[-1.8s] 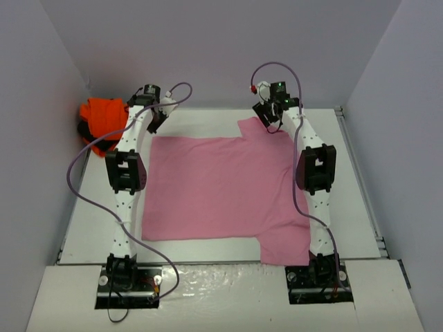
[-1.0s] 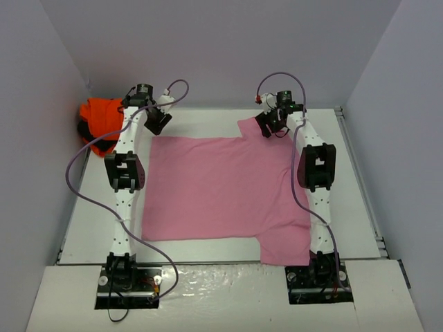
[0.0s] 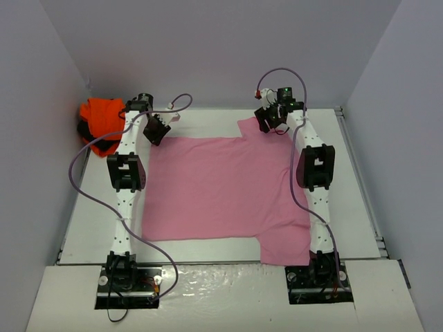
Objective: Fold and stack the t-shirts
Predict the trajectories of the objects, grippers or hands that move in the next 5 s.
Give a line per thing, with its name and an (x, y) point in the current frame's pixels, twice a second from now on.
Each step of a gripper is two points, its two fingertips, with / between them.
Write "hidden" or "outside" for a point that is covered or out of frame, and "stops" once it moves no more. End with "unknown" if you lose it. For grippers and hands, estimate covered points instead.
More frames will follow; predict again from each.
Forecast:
pink t-shirt: (229, 190) (229, 189) (229, 188) (228, 186) (228, 185) (225, 178) (225, 179) (226, 191) (226, 197) stops
robot's left gripper: (155, 141)/(158, 144) (156, 141)/(158, 144) (157, 142)/(157, 142) (157, 140)/(157, 140) (154, 136)/(154, 136) (151, 128)/(151, 128) (149, 132)/(149, 132) (146, 147)/(146, 147) (139, 160)/(139, 160) (141, 165)/(141, 165) (136, 172)/(143, 179)
robot's right gripper: (260, 128)/(268, 123) (260, 131)/(263, 128) (262, 129)/(262, 129) (267, 121)/(267, 121) (273, 110)/(273, 110) (289, 101)/(289, 101) (290, 105)/(290, 105) (294, 132)/(294, 132) (309, 151)/(309, 151) (304, 162)/(304, 162) (302, 190)/(307, 176)

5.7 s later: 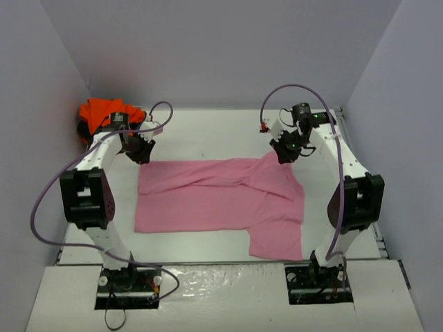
pink t-shirt: (226, 201) (226, 199) (226, 199) (225, 200) (225, 199) (225, 199) (225, 197) (225, 197) (225, 198) (225, 193) (226, 177)
robot's left gripper: (147, 159)/(149, 161) (162, 158)/(162, 158) (162, 162)/(162, 162) (159, 163)/(159, 163) (155, 163)/(155, 163) (154, 159)/(155, 161) (153, 133)/(160, 140) (143, 194)/(145, 202) (152, 173)/(152, 174) (157, 169)/(157, 169) (159, 158)/(160, 158)
robot's right gripper: (280, 162)/(280, 162) (268, 153)/(268, 153) (267, 155)/(267, 155) (270, 159)/(270, 159) (285, 157)/(285, 157) (286, 148)/(286, 148) (273, 126)/(283, 117) (286, 197)/(288, 189) (270, 180)/(270, 180) (265, 173)/(265, 173) (266, 154)/(266, 154)

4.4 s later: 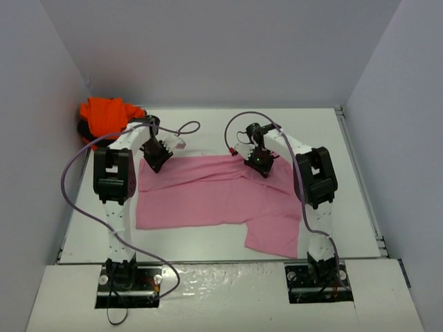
pink t-shirt: (225, 197) (226, 178) (226, 173) stops
robot's left gripper: (157, 172)/(157, 173) (158, 161)/(159, 161) (159, 150)/(160, 152) (155, 142)/(165, 152) (148, 160)/(157, 174) (144, 190)/(150, 203) (152, 196)/(153, 199) (153, 202)/(153, 202) (153, 201)/(153, 201) stops
robot's right gripper: (265, 178)/(265, 178) (266, 157)/(266, 157) (265, 154)/(265, 154) (263, 150)/(268, 144) (280, 193)/(284, 181) (285, 214)/(289, 202) (285, 215)/(290, 204) (286, 215)/(291, 203) (283, 226)/(287, 212) (284, 230)/(286, 220) (284, 228)/(286, 221)

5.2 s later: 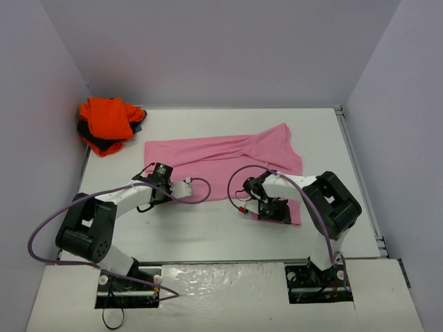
pink t-shirt: (228, 172) (227, 169) (224, 162) (222, 158) (219, 155) stops
robot's left gripper: (154, 198)/(154, 198) (153, 197)/(153, 197) (148, 176)/(148, 176) (141, 167)/(141, 167) (141, 154)/(141, 154) (144, 148)/(144, 148) (134, 138)/(148, 153) (133, 122)/(146, 132) (156, 134)/(156, 134) (165, 145)/(165, 145) (164, 148)/(164, 148)
robot's right gripper: (289, 224)/(289, 224) (281, 209)/(281, 209) (281, 180)/(281, 180) (296, 157)/(296, 157) (291, 135)/(291, 135) (286, 133)/(286, 133) (280, 140)/(289, 124) (293, 111)/(293, 111) (268, 135)/(268, 135) (263, 146)/(263, 146) (261, 158)/(261, 158)

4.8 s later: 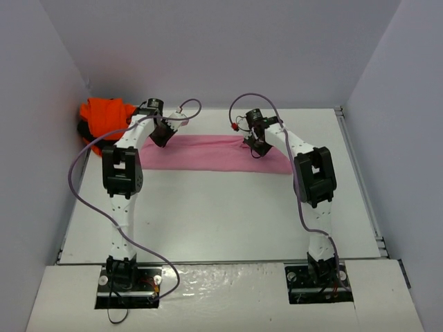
pink t-shirt: (217, 154) (216, 152) (215, 151) (218, 155) (224, 162) (224, 160) (224, 160) (224, 160) (228, 160) (241, 165) (256, 172)
robot's left gripper: (165, 146)/(165, 146) (162, 147)/(162, 147) (160, 148)/(160, 148) (165, 174)/(165, 174) (182, 182)/(182, 182) (164, 126)/(168, 129) (129, 125)/(129, 125) (115, 128)/(115, 128) (116, 133)/(116, 133) (118, 132)/(118, 132) (126, 131)/(126, 131)
robot's right gripper: (263, 155)/(263, 155) (261, 159)/(261, 159) (270, 152)/(270, 152) (270, 141)/(270, 141) (277, 128)/(278, 128) (263, 110)/(263, 110) (213, 176)/(213, 176) (188, 191)/(188, 191) (175, 204)/(175, 204) (231, 228)/(231, 228) (273, 227)/(273, 227)

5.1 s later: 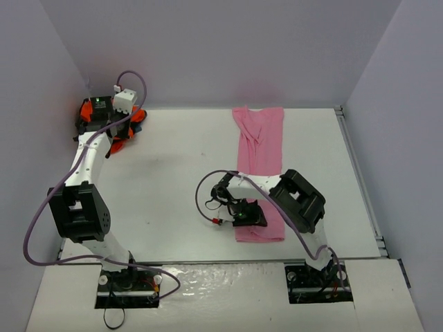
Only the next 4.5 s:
robot's left gripper: (129, 130)/(129, 130) (148, 132)/(152, 134) (182, 148)/(183, 148) (217, 193)/(218, 203) (224, 209)/(223, 219) (250, 210)/(249, 218) (255, 222)/(254, 229) (257, 226)/(256, 234) (199, 156)/(200, 158) (190, 170)/(190, 171)
robot's right gripper: (266, 226)/(266, 226) (237, 199)/(237, 191) (289, 158)/(293, 154) (303, 145)/(307, 143) (323, 152)/(335, 147) (316, 157)/(328, 153) (313, 160)/(325, 157) (311, 161)/(323, 158) (255, 190)/(264, 175) (254, 189)/(261, 172)

